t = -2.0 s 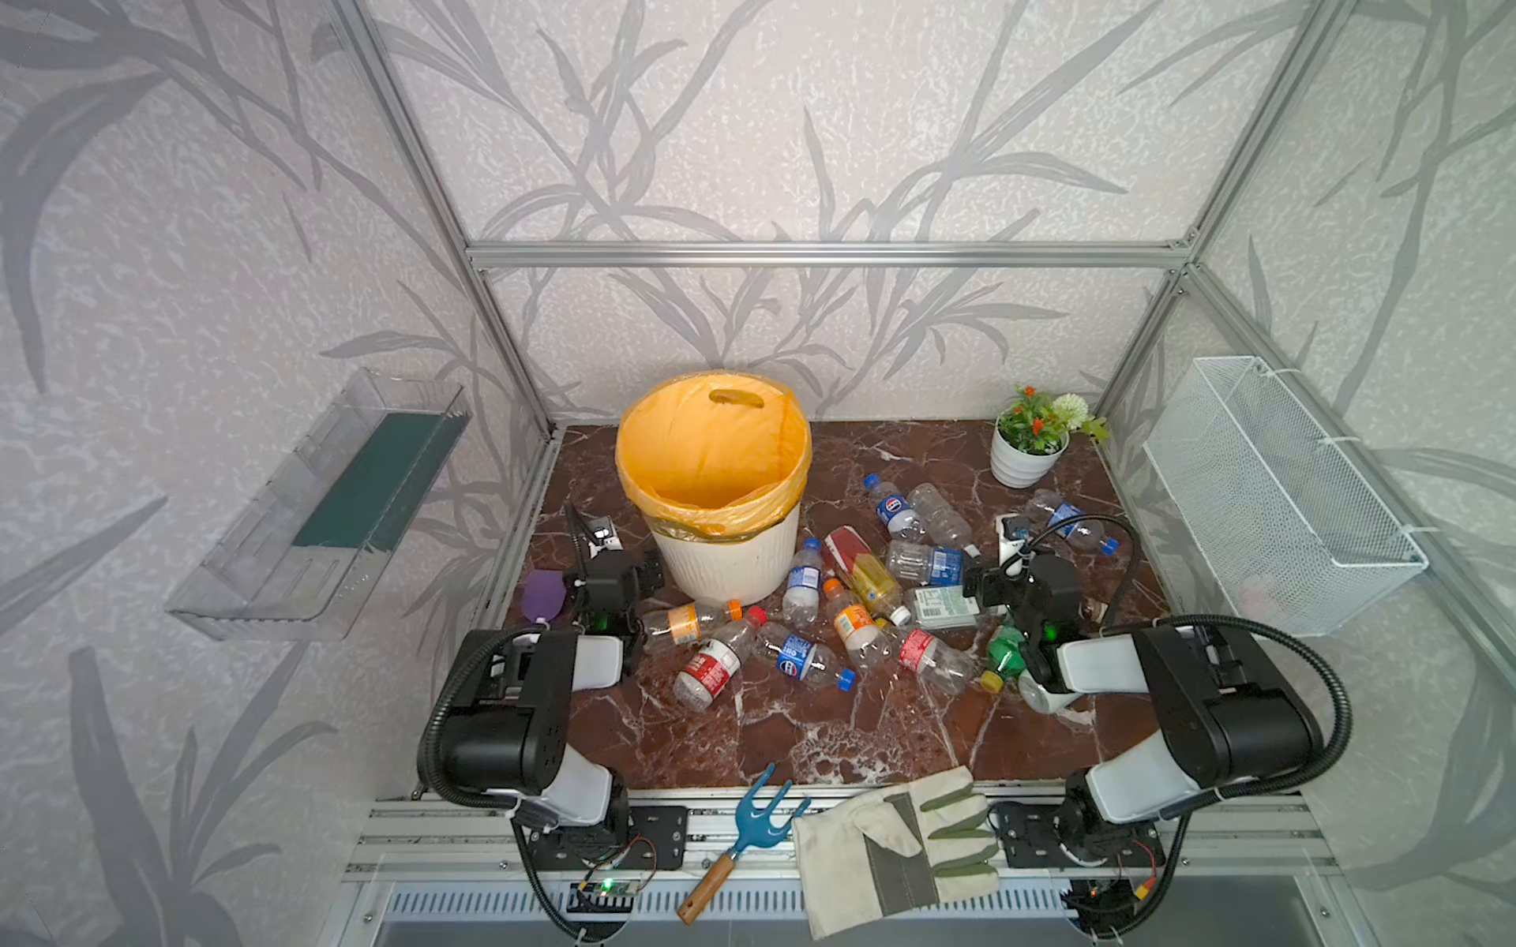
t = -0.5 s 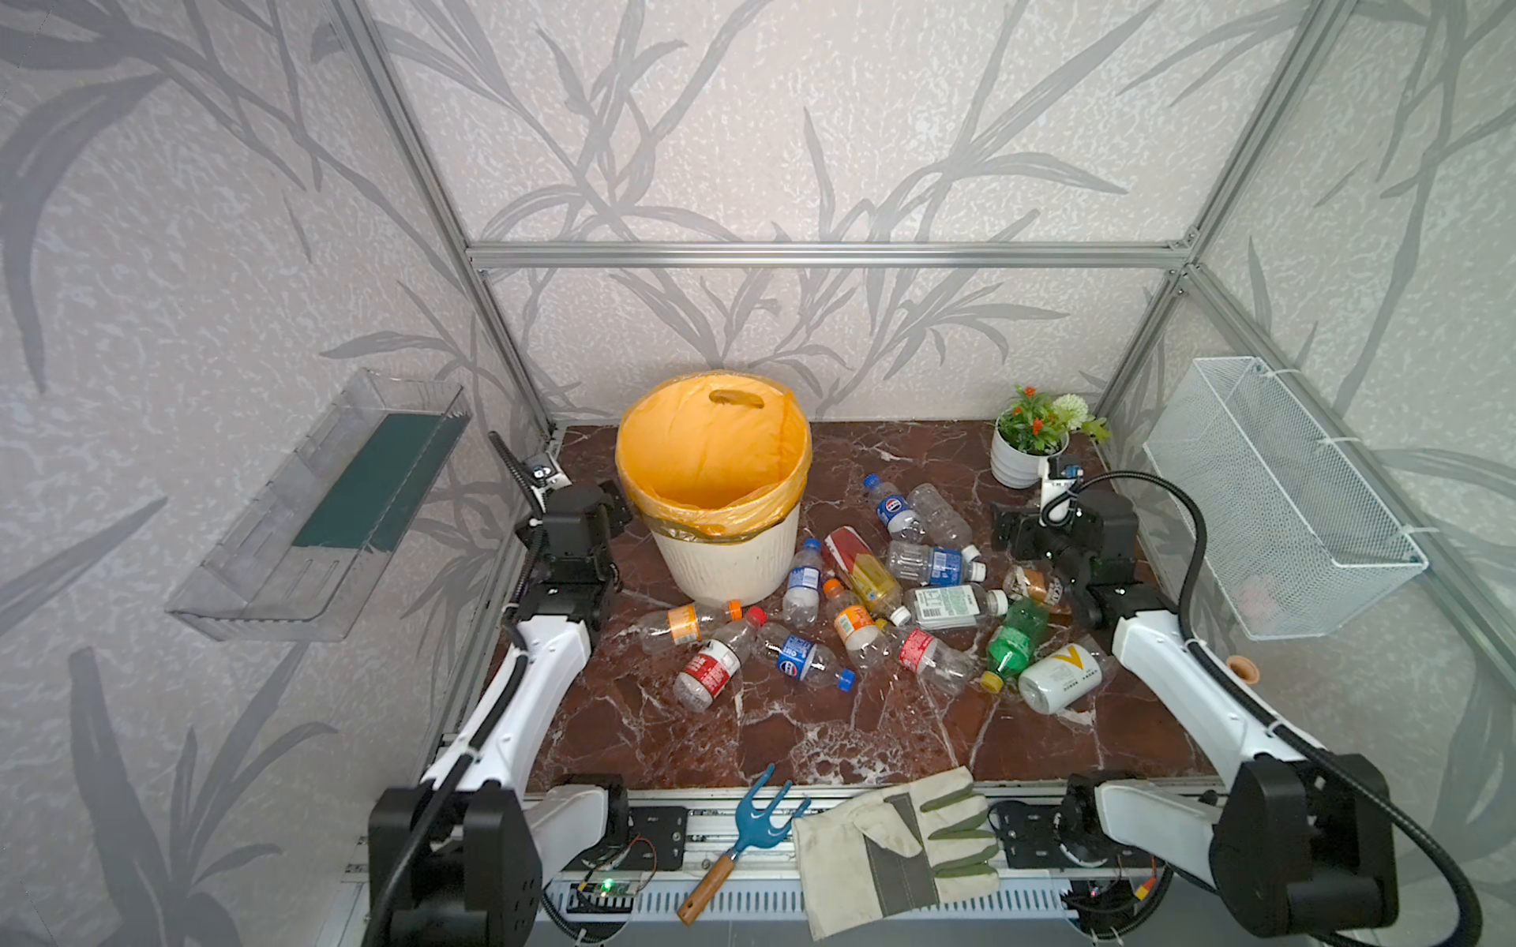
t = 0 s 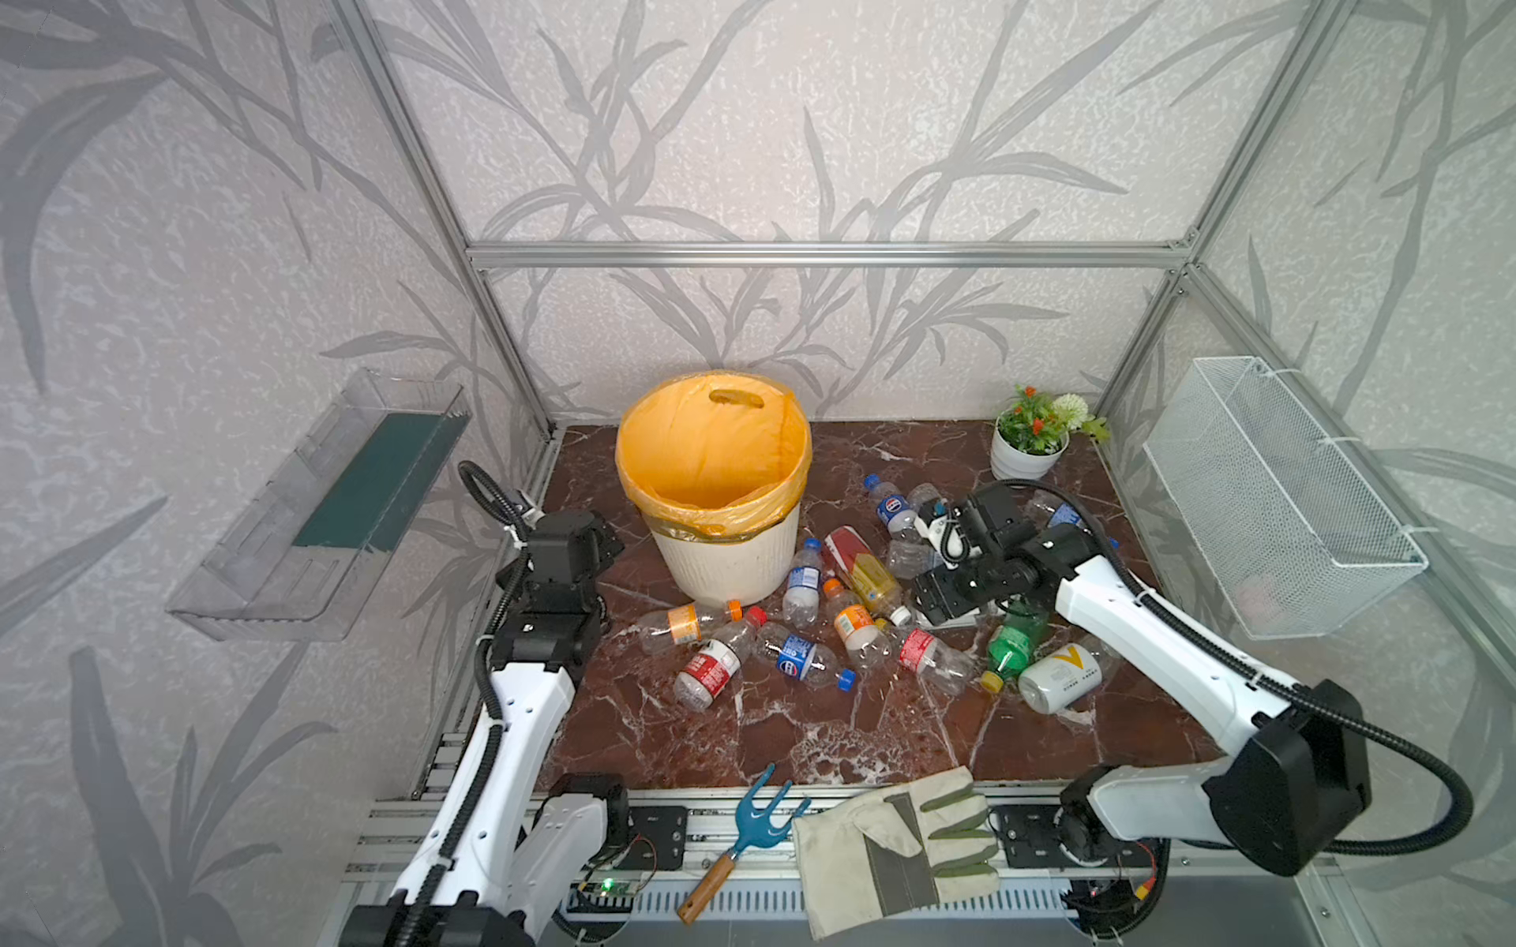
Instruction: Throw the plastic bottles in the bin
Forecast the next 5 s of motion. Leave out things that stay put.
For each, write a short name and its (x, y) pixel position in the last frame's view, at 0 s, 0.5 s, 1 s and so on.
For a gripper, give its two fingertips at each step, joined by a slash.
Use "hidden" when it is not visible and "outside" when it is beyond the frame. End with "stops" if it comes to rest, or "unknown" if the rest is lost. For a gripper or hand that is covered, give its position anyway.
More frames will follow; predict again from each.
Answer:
clear bottle with red label and yellow cap: (926, 656) (926, 656) (926, 653) (926, 615) (895, 502) (732, 433) hidden hidden hidden hidden hidden
robot's left gripper: (524, 558)/(585, 517) (525, 542)/(587, 501) (531, 529)/(595, 492) (523, 524)/(592, 489) (521, 533)/(590, 498) (518, 539)/(590, 508) (518, 549)/(591, 519) (590, 598)/(666, 586) (692, 621)/(760, 635) (724, 630)/(788, 644) (696, 639)/(763, 643)
robot's right gripper: (912, 600)/(957, 579) (924, 673)/(966, 658) (910, 675)/(951, 660) (913, 653)/(944, 642) (885, 539)/(915, 529) (721, 386)/(762, 373) (772, 414)/(822, 392) (907, 461)/(959, 452) (969, 507)/(1022, 516) (865, 599)/(910, 595) (823, 620)/(864, 608)

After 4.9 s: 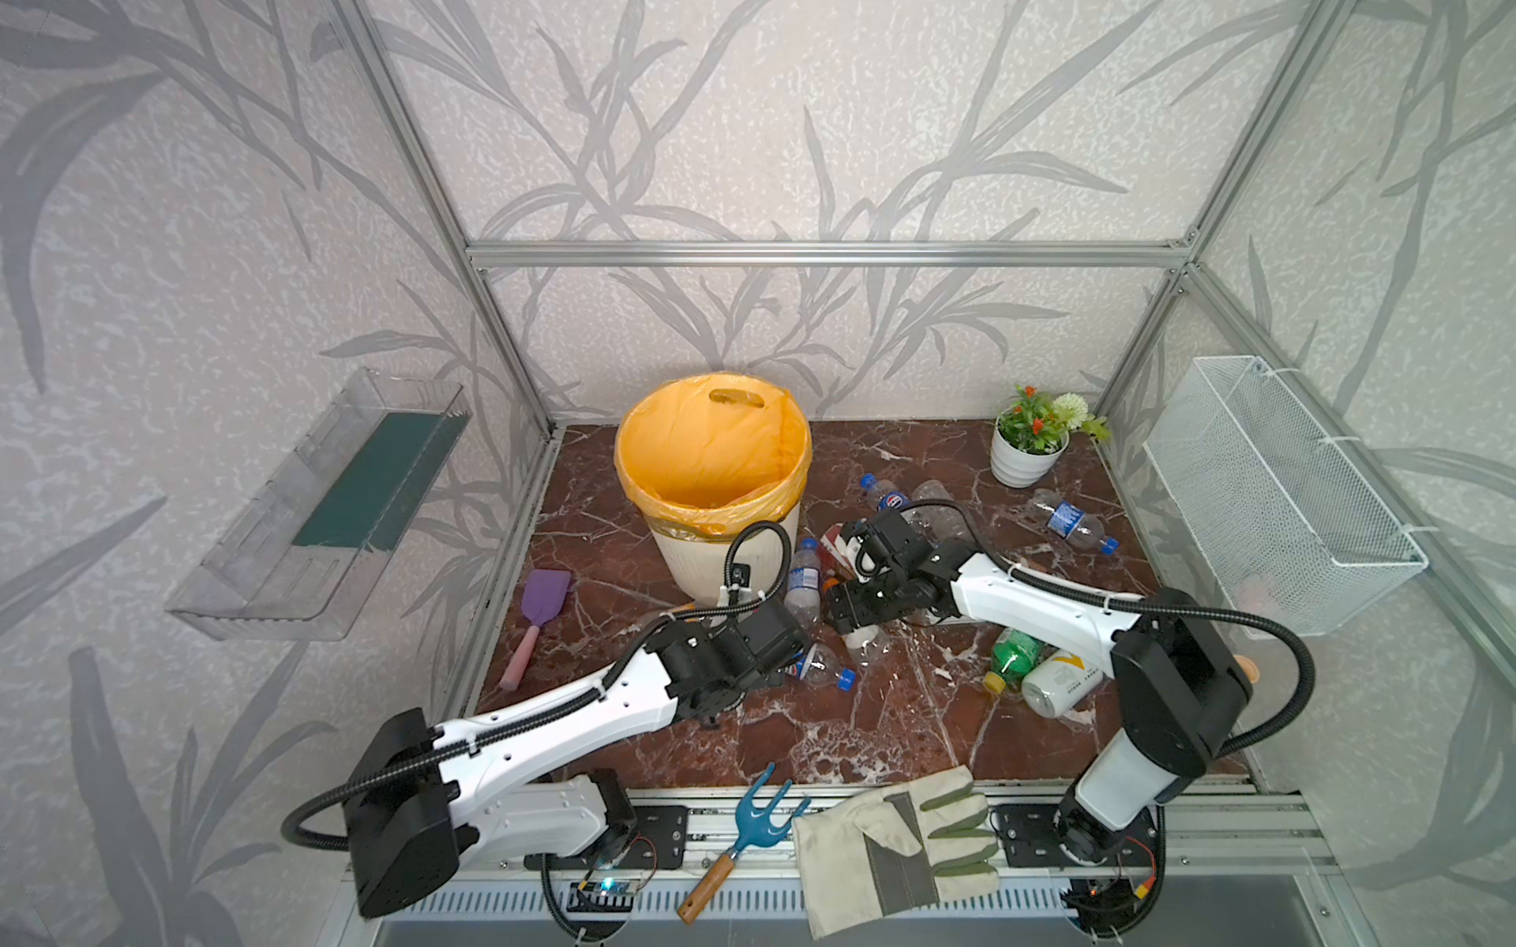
clear bottle with orange label and cap: (855, 625) (853, 625) (854, 592) (874, 523) (812, 451) (708, 485) stops
robot's left gripper: (701, 640)/(767, 646) (690, 636)/(757, 636) (693, 620)/(761, 623) (666, 578)/(739, 581) (612, 562)/(690, 554) (620, 566)/(694, 557) (627, 560)/(700, 552) (657, 560)/(728, 563) (670, 561)/(742, 570) (664, 559)/(736, 566) (640, 558)/(715, 561)
robot's right gripper: (824, 618)/(866, 607) (833, 634)/(869, 622) (833, 625)/(861, 614) (854, 537)/(883, 528) (796, 424)/(821, 414) (742, 410)/(791, 392) (881, 438)/(938, 418) (1004, 515)/(1063, 537) (1018, 582)/(1071, 614) (1007, 623)/(1053, 649) (1002, 636)/(1045, 656)

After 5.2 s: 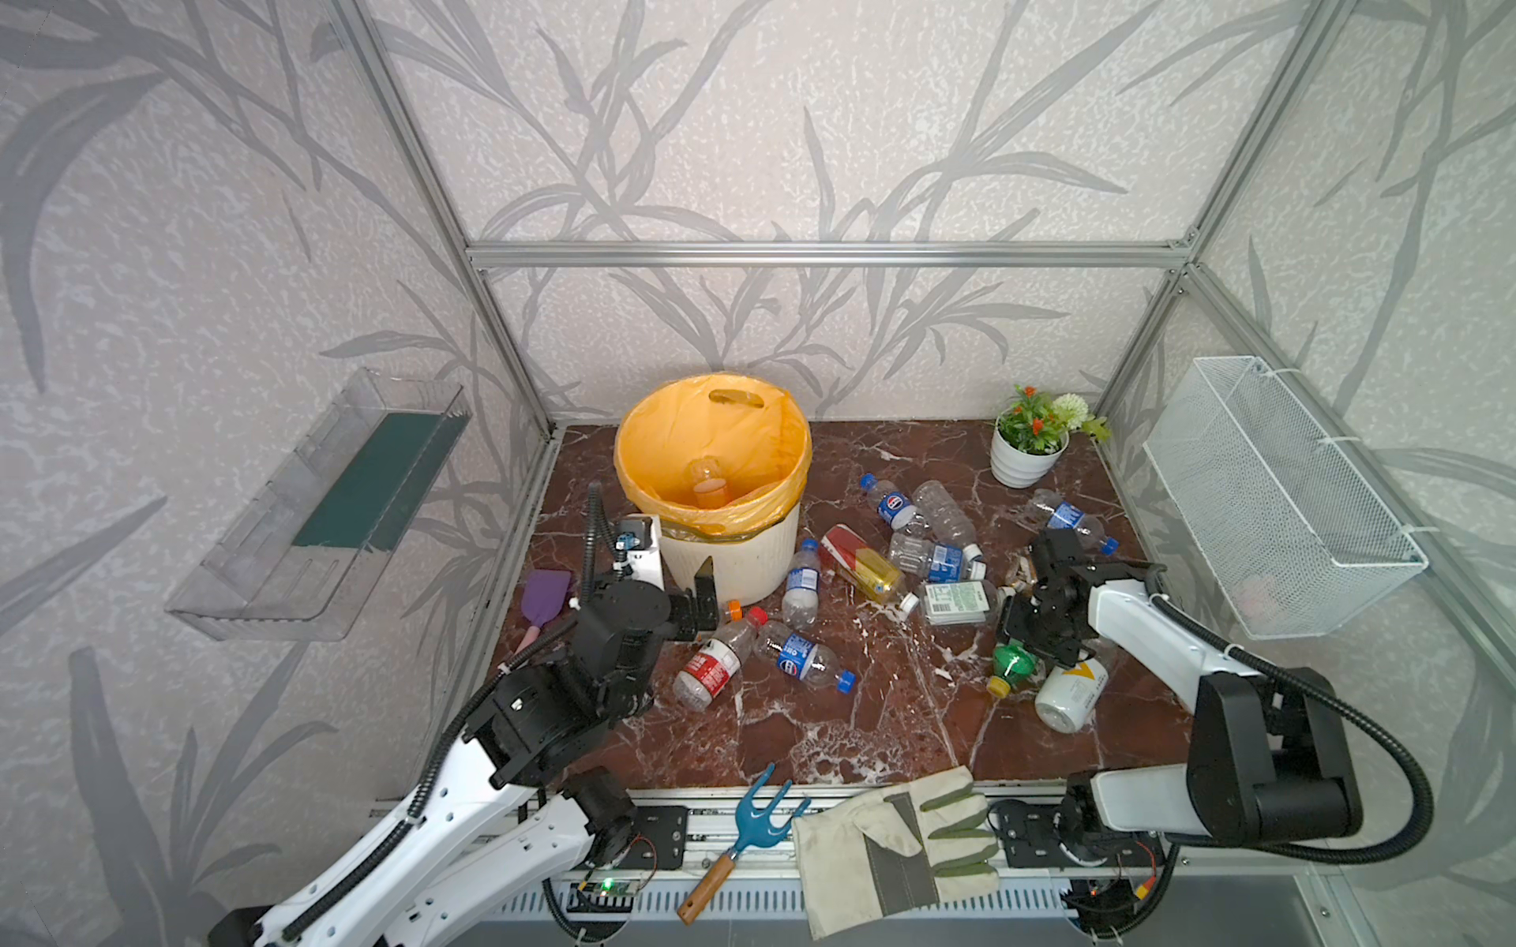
green bottle with yellow cap: (1021, 651) (1021, 646) (1021, 578) (895, 466) (781, 456) hidden hidden hidden hidden hidden hidden
robot's left gripper: (636, 559)/(711, 562) (627, 563)/(703, 565) (608, 571)/(684, 565) (601, 590)/(673, 574) (604, 596)/(675, 580) (609, 598)/(680, 583) (615, 598)/(686, 587) (655, 604)/(724, 604) (737, 619)/(784, 651) (778, 651)/(792, 696) (798, 648)/(800, 693)
robot's right gripper: (1000, 638)/(1041, 656) (999, 633)/(1035, 649) (1002, 560)/(1034, 575) (880, 459)/(906, 461) (756, 389)/(783, 388) (793, 392)/(841, 386) (905, 469)/(955, 455) (918, 568)/(966, 541) (943, 575)/(994, 551) (958, 572)/(1010, 550) (968, 572)/(1021, 554)

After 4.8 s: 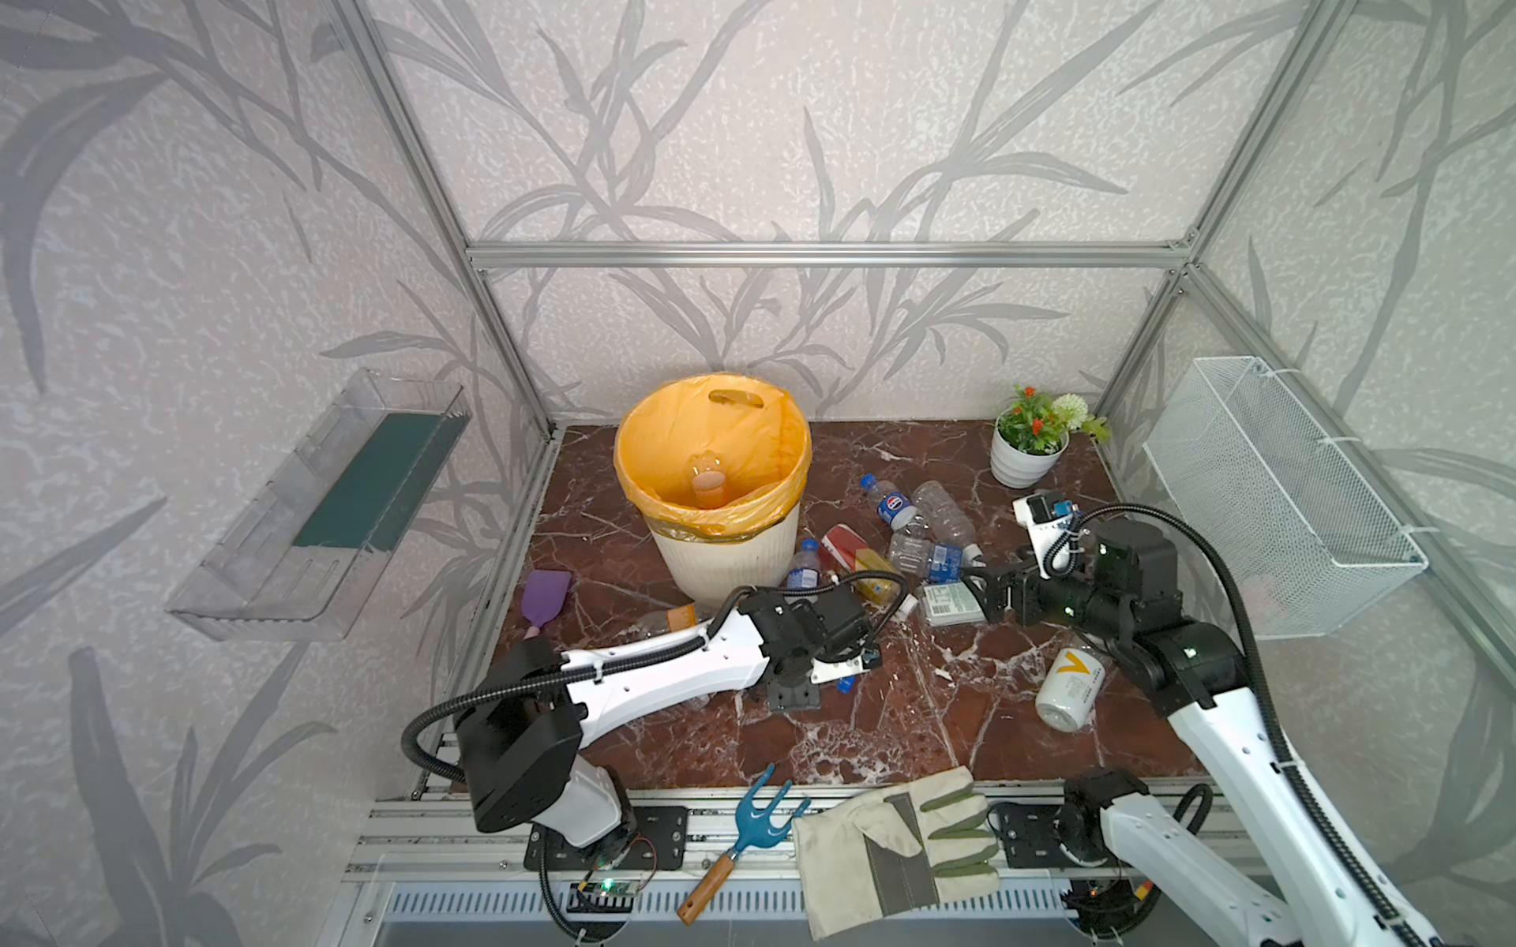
clear Pepsi bottle with blue label: (805, 658) (805, 658) hidden hidden hidden hidden (844, 639) (836, 592) hidden hidden hidden
robot's left gripper: (792, 649)/(796, 695) (805, 641)/(807, 681) (806, 645)/(807, 682) (817, 648)/(820, 685) (821, 650)/(825, 687) (828, 660)/(834, 690) (844, 629)/(855, 658) (827, 560)/(851, 590) (738, 466)/(783, 487) (681, 374)/(753, 382) (644, 417)/(724, 427)
robot's right gripper: (961, 572)/(1014, 550) (977, 571)/(1031, 555) (979, 573)/(1033, 558) (980, 572)/(1034, 558) (980, 573)/(1034, 558) (980, 570)/(1034, 557) (984, 565)/(1038, 553) (983, 564)/(1036, 553) (981, 565)/(1032, 559) (986, 567)/(1039, 561) (989, 564)/(1044, 561)

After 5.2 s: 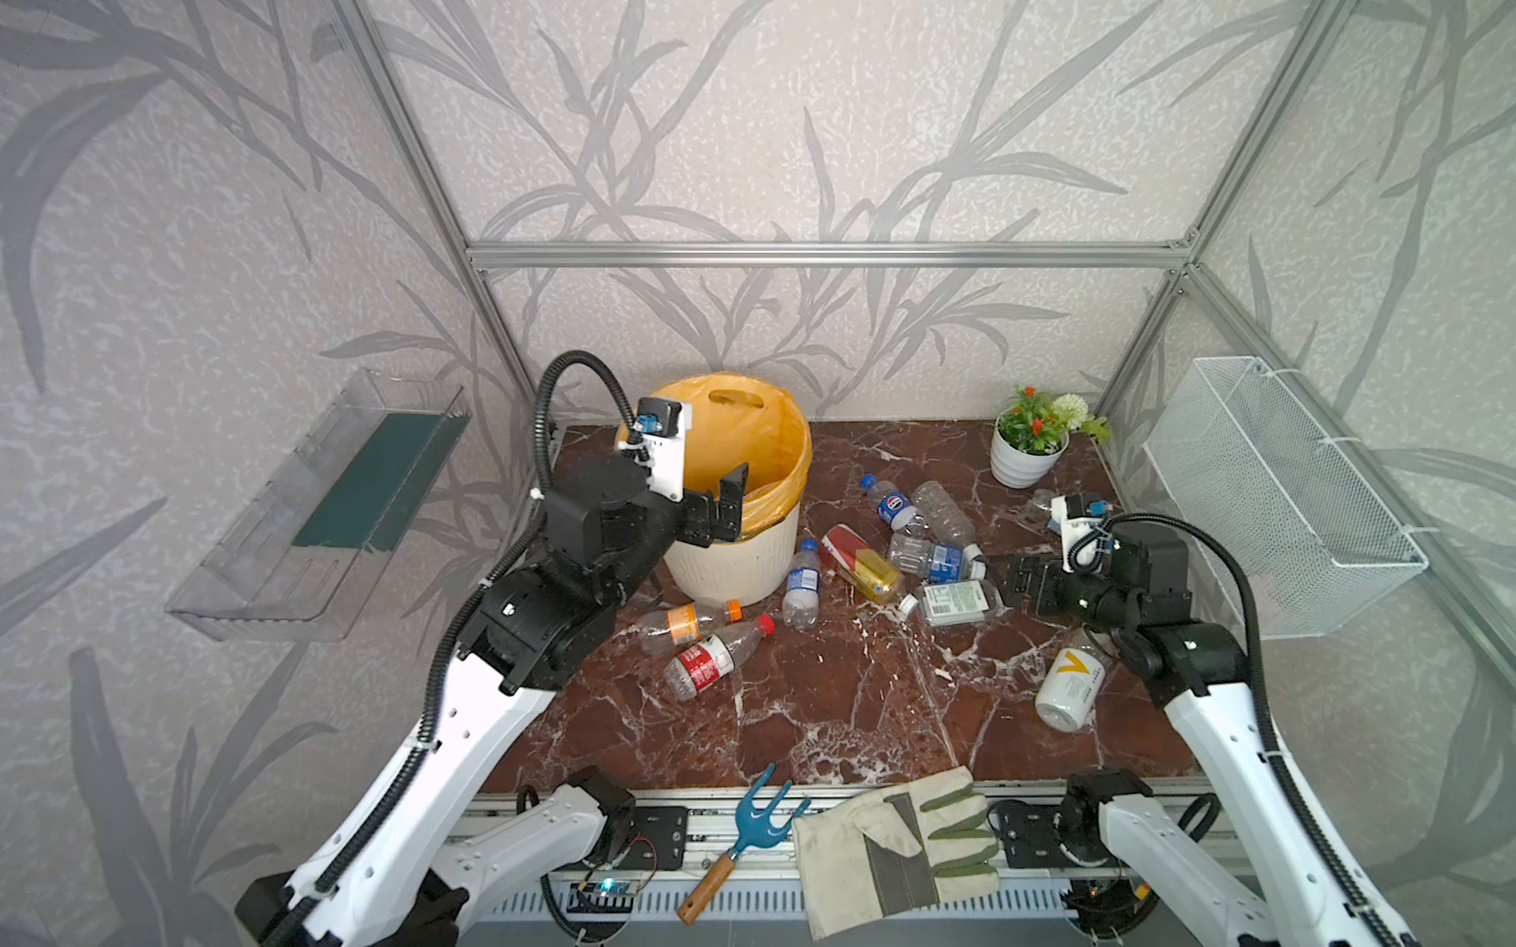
small water bottle with blue cap: (803, 582) (803, 582) (803, 582) (803, 582) (804, 584) (806, 585) (808, 585) (813, 583) (828, 565) (785, 496) (727, 414)
cola bottle with red label and cap: (713, 661) (713, 661) hidden hidden hidden (731, 673) (745, 678) (751, 679) hidden hidden (732, 651)
robot's left gripper: (669, 448)/(746, 466) (725, 510)/(800, 534) (750, 584)/(816, 585) (764, 613)/(822, 610) (772, 612)/(827, 608) (788, 603)/(829, 600) (795, 603)/(823, 601) (791, 600)/(821, 599) (798, 587)/(831, 592) (819, 555)/(855, 569) (695, 431)/(735, 432)

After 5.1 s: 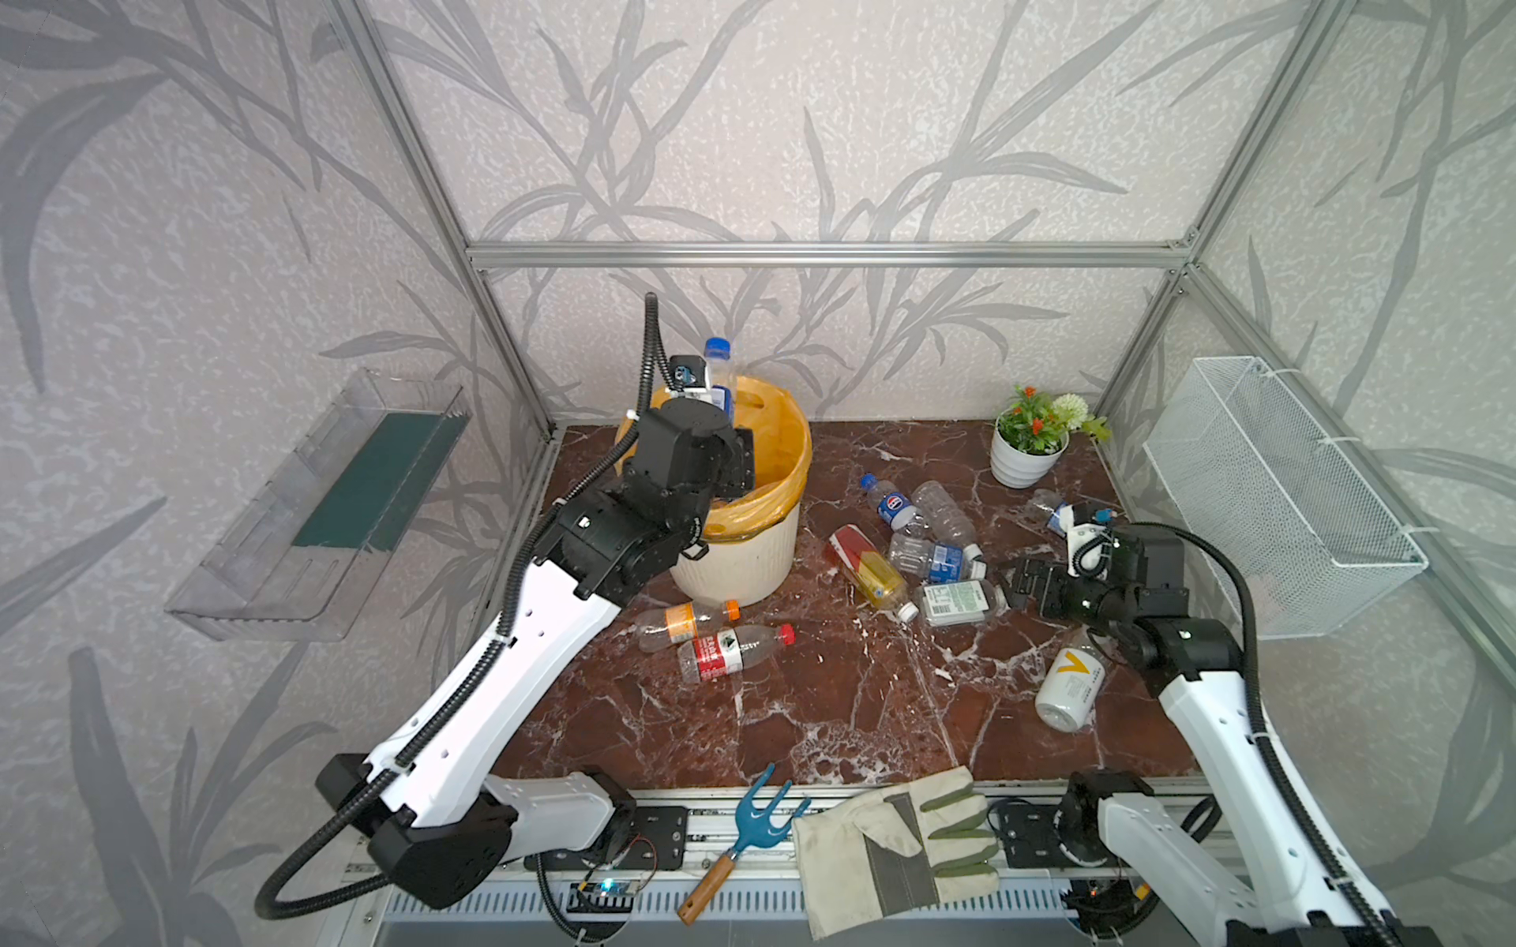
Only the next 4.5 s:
small water bottle with blue cap: (715, 398) hidden hidden hidden (715, 497) (715, 497) (715, 497) (715, 497) (715, 497) hidden
brown coffee bottle: (1054, 590) (1054, 590) (1054, 590) (1054, 590) (1054, 590) (1055, 589) (1058, 588) (1057, 580) (1071, 536) (1021, 480)
robot's left gripper: (684, 430)/(741, 431) (666, 442)/(747, 448) (742, 465)/(819, 498) (801, 483)/(864, 531) (818, 492)/(875, 543) (816, 491)/(872, 543) (813, 489)/(870, 540) (811, 487)/(868, 538) (808, 487)/(867, 535) (767, 479)/(836, 513)
robot's right gripper: (996, 568)/(1051, 578) (997, 567)/(1052, 576) (999, 568)/(1055, 581) (1032, 560)/(1084, 592) (1025, 567)/(1087, 558) (1024, 594)/(1077, 572) (1022, 586)/(1055, 561) (1023, 574)/(1045, 556) (1037, 513)/(1066, 499) (1012, 447)/(1045, 443)

